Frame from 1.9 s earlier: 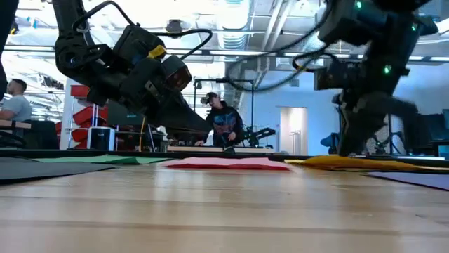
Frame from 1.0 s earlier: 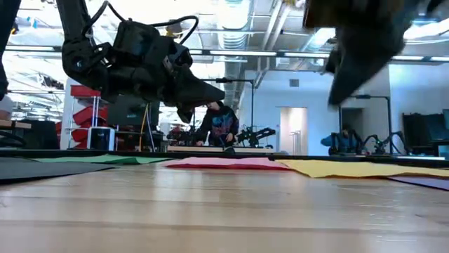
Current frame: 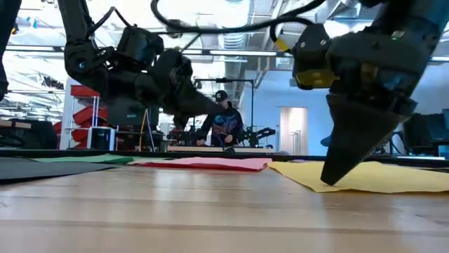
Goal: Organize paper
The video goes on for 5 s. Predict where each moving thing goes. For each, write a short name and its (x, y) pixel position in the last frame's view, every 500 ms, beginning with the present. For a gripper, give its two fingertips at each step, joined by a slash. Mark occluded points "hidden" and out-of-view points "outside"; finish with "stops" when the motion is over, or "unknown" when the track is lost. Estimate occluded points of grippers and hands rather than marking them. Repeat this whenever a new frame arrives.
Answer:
yellow paper sheet: (366, 176) (366, 177) (365, 178) (365, 181) (365, 186) (359, 192) (356, 197) (354, 198) (293, 207) (250, 209) (241, 209)
left gripper: (225, 110)/(180, 129) (213, 136)/(149, 142) (206, 158)/(129, 154) (215, 168)/(139, 163) (226, 161)/(153, 155) (221, 145)/(140, 129) (247, 145)/(148, 127) (288, 169)/(190, 144) (248, 185)/(124, 141) (209, 152)/(55, 96) (222, 175)/(91, 123)
right gripper: (326, 183)/(333, 176) (312, 183)/(319, 176) (302, 184)/(309, 176) (303, 182)/(311, 174) (312, 181)/(320, 173) (312, 187)/(319, 179) (324, 125)/(332, 119) (360, 70)/(369, 67) (376, 63)/(384, 60) stops

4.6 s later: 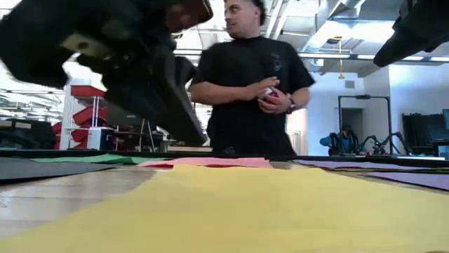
yellow paper sheet: (244, 209) (240, 209) (235, 209) (229, 209) stops
pink paper sheet: (209, 162) (209, 162) (209, 162) (209, 162) (210, 162) (212, 161) (215, 161) (217, 161) (218, 161) (219, 161) (221, 161)
left gripper: (203, 143)/(46, 86) (227, 183)/(102, 132) (216, 176)/(130, 139) (205, 170)/(158, 147) (200, 165)/(178, 151) (204, 164)/(185, 151) (209, 162)/(192, 151) (218, 162)/(202, 152) (236, 164)/(215, 155) (253, 167)/(229, 158) (264, 167)/(239, 159)
right gripper: (376, 65)/(384, 61) (377, 65)/(385, 62) (377, 66)/(386, 63) (378, 68)/(386, 64) (378, 68)/(387, 65) (379, 68)/(387, 65) (379, 69)/(388, 65) (380, 69)/(388, 66) (381, 70)/(389, 66) stops

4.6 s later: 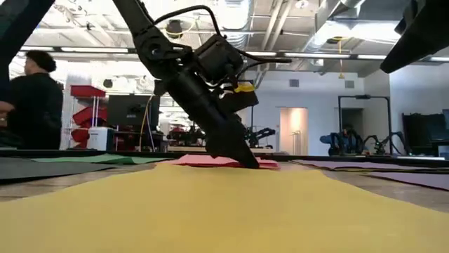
left gripper: (257, 167)/(232, 159) (266, 167)/(240, 159) (271, 167)/(246, 159) (268, 156)/(241, 151) (264, 127)/(231, 131) (260, 98)/(221, 110) (253, 67)/(212, 97) (234, 68)/(198, 105) (228, 89)/(191, 116) (226, 99)/(188, 120) (224, 105)/(187, 124)
right gripper: (382, 70)/(391, 67) (385, 70)/(393, 66) (386, 69)/(394, 66) (385, 72)/(394, 68) (382, 80)/(394, 76) (378, 87)/(393, 83) (370, 100)/(407, 98) (357, 138)/(411, 130) (352, 159)/(424, 139) (345, 165)/(419, 142) (346, 166)/(419, 138)

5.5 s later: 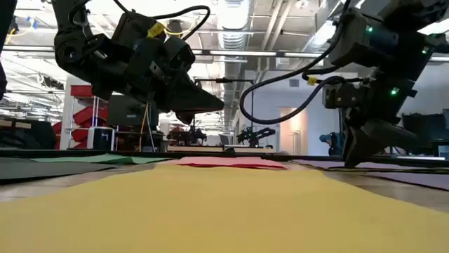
purple paper sheet: (361, 165) (361, 165) (361, 164) (361, 165) (362, 166) (362, 166) (363, 164) (369, 152) (406, 142) (427, 161) (424, 178)
left gripper: (224, 106)/(187, 124) (224, 106)/(187, 124) (223, 107)/(187, 125) (223, 107)/(187, 124) (223, 105)/(187, 123) (223, 106)/(187, 123) (223, 103)/(188, 122) (227, 86)/(192, 115) (227, 77)/(194, 112) stops
right gripper: (349, 167)/(422, 141) (349, 167)/(422, 141) (349, 163)/(424, 139) (366, 153)/(423, 143) (382, 145)/(426, 144) (368, 159)/(445, 136) (365, 164)/(442, 141) (365, 138)/(444, 85) (432, 105)/(448, 71) outside outside

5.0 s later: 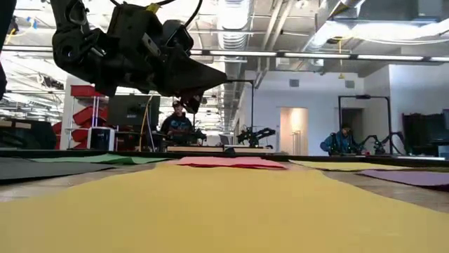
left gripper: (227, 77)/(194, 113) (227, 77)/(194, 113) (227, 77)/(194, 113) (229, 65)/(197, 107) (231, 54)/(201, 100) (229, 32)/(204, 87) (229, 43)/(203, 90) (229, 75)/(199, 109) (229, 83)/(197, 113) (229, 90)/(196, 117) (228, 92)/(195, 118)
right gripper: outside outside outside outside outside (377, 115)/(431, 121) (365, 112)/(415, 146) (421, 146)/(448, 126) (420, 156)/(448, 135) (420, 165)/(448, 144) (426, 169)/(448, 149)

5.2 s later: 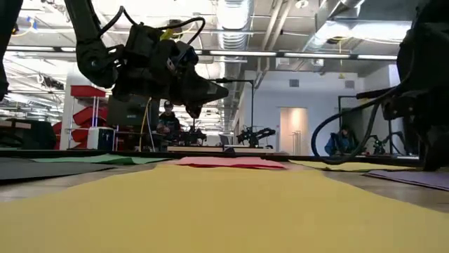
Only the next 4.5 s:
yellow paper sheet: (352, 166) (352, 166) (354, 166) (356, 165) (357, 166) (358, 166) (358, 165) (355, 156) (309, 119) (281, 118)
left gripper: (228, 93)/(195, 118) (228, 93)/(195, 118) (226, 78)/(194, 107) (224, 63)/(193, 96) (217, 70)/(185, 94) (211, 77)/(178, 93) (210, 81)/(176, 95) (211, 75)/(177, 93) (217, 52)/(182, 82) (210, 42)/(175, 74)
right gripper: (428, 171)/(448, 151) (421, 171)/(448, 151) (404, 132)/(424, 117) (387, 93)/(400, 83) (386, 133)/(427, 117) (385, 167)/(448, 146) (385, 169)/(444, 148) (374, 150)/(428, 127) (333, 95)/(340, 87) (311, 89)/(320, 82)

